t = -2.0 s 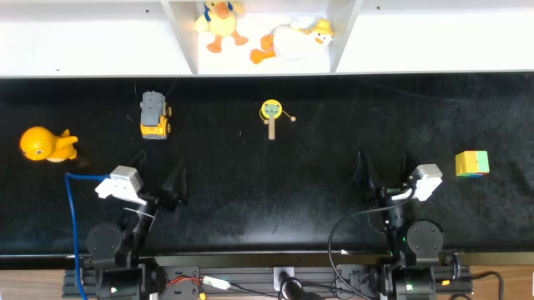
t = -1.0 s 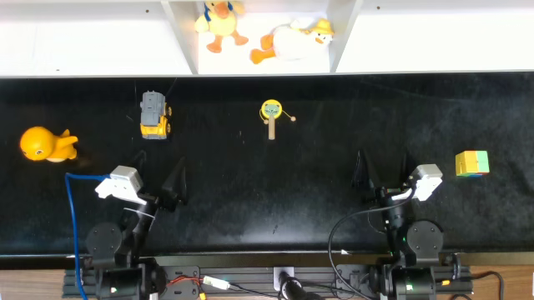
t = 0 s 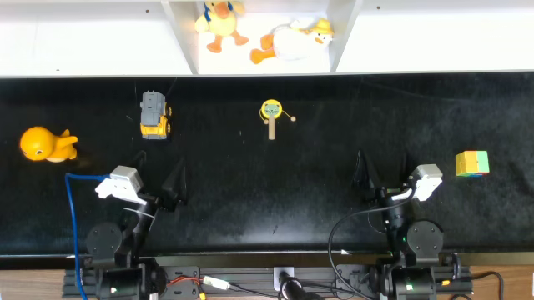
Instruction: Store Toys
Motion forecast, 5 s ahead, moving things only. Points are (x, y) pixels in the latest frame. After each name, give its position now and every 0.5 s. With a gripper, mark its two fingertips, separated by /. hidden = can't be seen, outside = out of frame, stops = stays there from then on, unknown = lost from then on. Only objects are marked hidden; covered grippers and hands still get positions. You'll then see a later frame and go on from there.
orange dinosaur toy: (48, 145) (48, 145) (48, 145) (48, 145) (48, 145) (48, 145) (48, 145) (40, 137) (36, 107) (38, 66) (41, 34)
robot's left gripper: (145, 153)/(181, 159) (143, 152)/(179, 158) (92, 158)/(140, 152) outside/(25, 106) outside (10, 176)/(54, 156) (23, 156)/(62, 142) (37, 143)/(54, 137) (19, 109)/(33, 105) (15, 58)/(27, 55) (35, 35)/(45, 31)

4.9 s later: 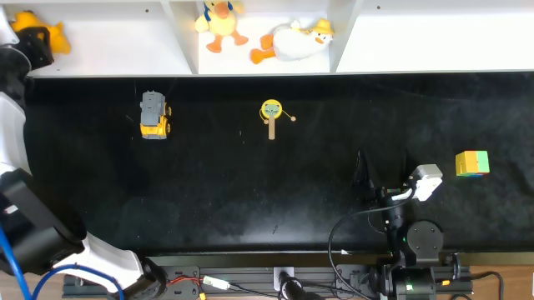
orange dinosaur toy: (40, 33) (46, 35) stops
grey and yellow toy truck: (155, 115) (155, 115) (155, 115) (155, 115) (155, 115) (155, 115) (155, 115) (155, 115) (155, 115) (155, 115) (150, 105)
robot's left gripper: (33, 36)/(44, 32) (41, 39)/(51, 34) (41, 43)/(58, 35) (34, 43)/(63, 30) (29, 54)/(68, 39) (41, 92)/(90, 88) (112, 99)/(151, 106) (136, 105)/(172, 111) (139, 112)/(169, 114) (143, 111)/(164, 111) (141, 108)/(161, 108)

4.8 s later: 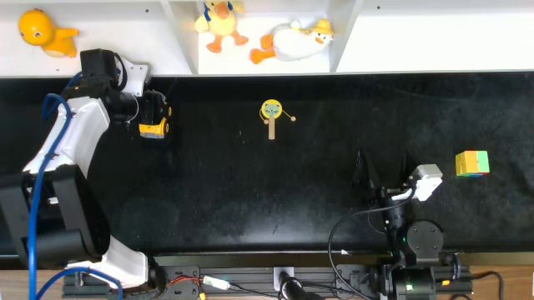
grey and yellow toy truck: (154, 114) (143, 90) (132, 66) (128, 55) (129, 51) stops
robot's left gripper: (143, 111)/(164, 111) (126, 97)/(146, 97) (112, 55)/(133, 56) (115, 47)/(135, 47) (107, 49)/(148, 48) (86, 88)/(134, 86) (83, 156)/(135, 152) (92, 179)/(142, 175) (99, 163)/(147, 159) (109, 158)/(152, 152) (110, 157)/(153, 152)

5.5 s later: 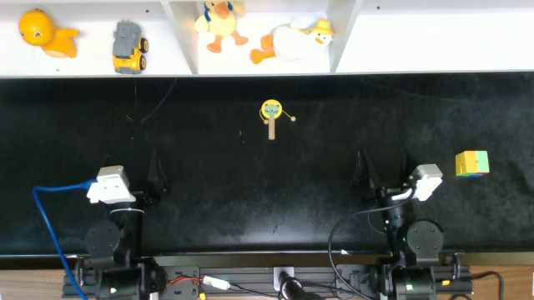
robot's right gripper: (362, 150)/(401, 149) (362, 150)/(401, 149) (361, 150)/(399, 149) (347, 157)/(379, 151) (324, 135)/(360, 121) (265, 128)/(301, 109) (262, 132)/(298, 122) (254, 134)/(279, 130) (265, 137)/(268, 136) (267, 139)/(267, 139) (282, 141)/(282, 141)

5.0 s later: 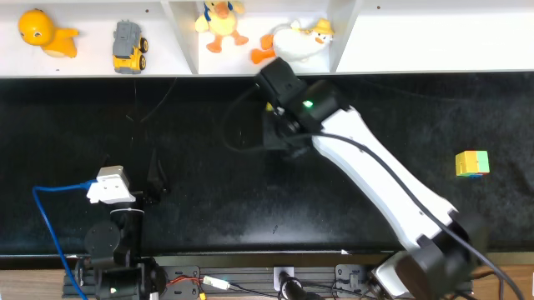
yellow rattle drum: (279, 112) (345, 113) (399, 79) (403, 57) (386, 50) (378, 48) stops
robot's right gripper: (282, 141)/(282, 141) (343, 147)/(343, 147) (397, 94)/(397, 94) (387, 67)/(387, 67) (378, 66)/(378, 66) (365, 62)/(393, 61) (381, 88)/(424, 104) (465, 131)/(490, 179) (501, 157)/(508, 203) (484, 144)/(494, 184) (466, 144)/(476, 174)

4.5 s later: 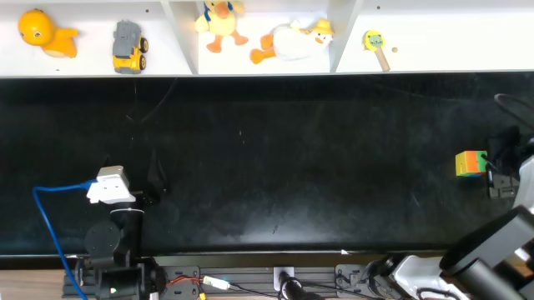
multicoloured puzzle cube: (472, 163) (471, 162) (469, 161) hidden hidden hidden (456, 45) stops
robot's right gripper: (484, 144)/(494, 184) (466, 144)/(476, 174) (467, 152)/(473, 167) (487, 87)/(501, 98) (468, 60)/(487, 62) (474, 30)/(493, 31) (449, 38)/(466, 37) (445, 43)/(461, 41) (433, 51)/(472, 51) (435, 68)/(476, 81) (366, 117)/(410, 117)

